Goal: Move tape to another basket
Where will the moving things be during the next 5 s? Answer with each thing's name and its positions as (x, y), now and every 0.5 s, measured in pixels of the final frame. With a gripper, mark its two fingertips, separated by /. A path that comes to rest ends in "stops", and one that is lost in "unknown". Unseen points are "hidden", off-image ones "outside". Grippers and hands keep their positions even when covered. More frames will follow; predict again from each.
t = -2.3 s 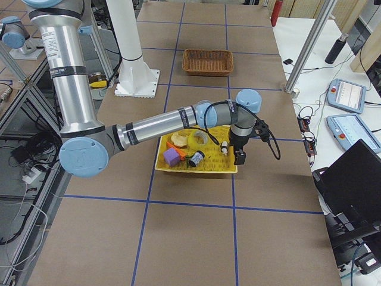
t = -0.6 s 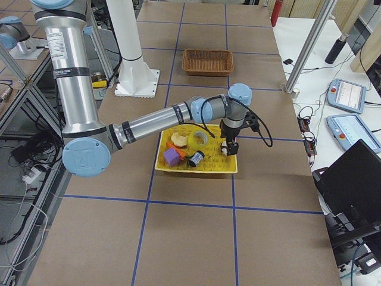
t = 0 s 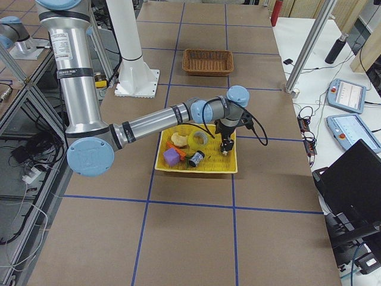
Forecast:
yellow tape roll: (198, 140) (198, 140) hidden hidden hidden hidden hidden (207, 116) (211, 100) (211, 78) (209, 62)
robot's right gripper: (216, 134)/(223, 149) (212, 135)/(220, 149) (209, 138)/(218, 152) (205, 138)/(214, 151) (204, 142)/(208, 150) (202, 145)/(206, 151) (200, 144)/(202, 147) (204, 133)/(206, 136) (216, 107)/(217, 110) (212, 85)/(212, 89) (205, 69)/(205, 73)

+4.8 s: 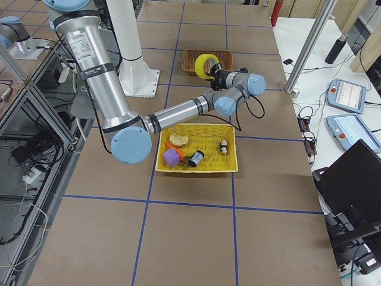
yellow tape roll: (207, 66) (214, 54) (221, 41) (229, 29) (231, 22) (233, 15) (232, 15) (228, 14) (223, 12) stops
robot's left gripper: outside outside (220, 4)/(221, 2) (222, 10)/(224, 6) (225, 17)/(229, 9) (228, 17)/(235, 4) (227, 13)/outside (226, 10)/outside (226, 8)/outside (226, 7)/outside (226, 6)/outside
robot's right gripper: (207, 74)/(207, 78) (207, 60)/(207, 64) (219, 47)/(218, 51) (227, 35)/(226, 39) (230, 28)/(229, 32) (231, 21)/(230, 25) (230, 21)/(229, 25) (227, 22)/(226, 25) (222, 19)/(222, 23) stops

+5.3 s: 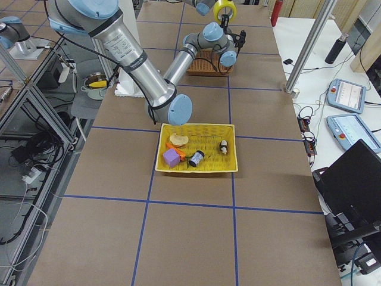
yellow tape roll: (224, 11) (223, 11) (222, 10) (222, 12) (223, 16) (220, 19) (214, 27) (208, 35) hidden hidden hidden
robot's left gripper: (228, 3)/outside (227, 2)/outside (226, 1)/outside (224, 6)/(226, 2) (224, 11)/(225, 8) (221, 16)/(222, 14) (215, 20)/(217, 19) (210, 34)/(211, 34) (206, 45)/(207, 47) (208, 54)/(209, 56) (208, 59)/(209, 60)
robot's right gripper: (223, 15)/(222, 24) (225, 12)/(222, 28) (223, 16)/(220, 32) (224, 23)/(222, 40) (228, 37)/(227, 54) (229, 50)/(229, 68) (230, 60)/(228, 77) (230, 65)/(227, 81) (228, 65)/(225, 82) (227, 65)/(224, 82) (229, 60)/(223, 77)

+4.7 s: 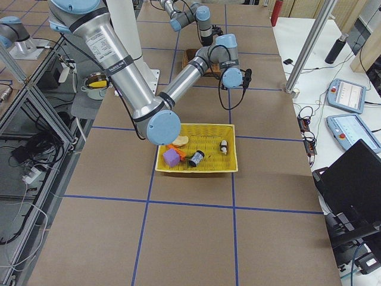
robot's left gripper: (208, 56)/(209, 58) (208, 59)/(209, 61) (207, 59)/(209, 62) (206, 56)/(210, 62) (206, 54)/(211, 60) (212, 45)/(216, 51) (223, 28)/(227, 34) (229, 9)/(230, 17) outside/(229, 4) outside outside
robot's right gripper: (227, 64)/(224, 81) (230, 57)/(223, 74) (234, 51)/(224, 66) (232, 47)/(224, 64) (227, 56)/(223, 74) (226, 67)/(225, 85) (231, 84)/(232, 102) (238, 108)/(241, 125) (241, 142)/(246, 160) (233, 173)/(240, 192) (230, 173)/(236, 193)

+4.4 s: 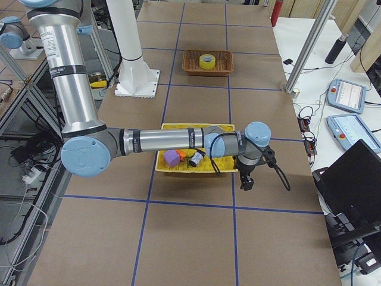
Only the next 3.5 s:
robot's left gripper: outside outside outside/(217, 0) outside/(217, 2) outside/(218, 2) outside/(215, 3) stops
robot's right gripper: (235, 168)/(242, 187) (230, 174)/(236, 193) (231, 170)/(238, 189) (233, 165)/(239, 184) (232, 163)/(238, 183) (229, 162)/(234, 181) (227, 163)/(232, 182) (223, 159)/(227, 179)

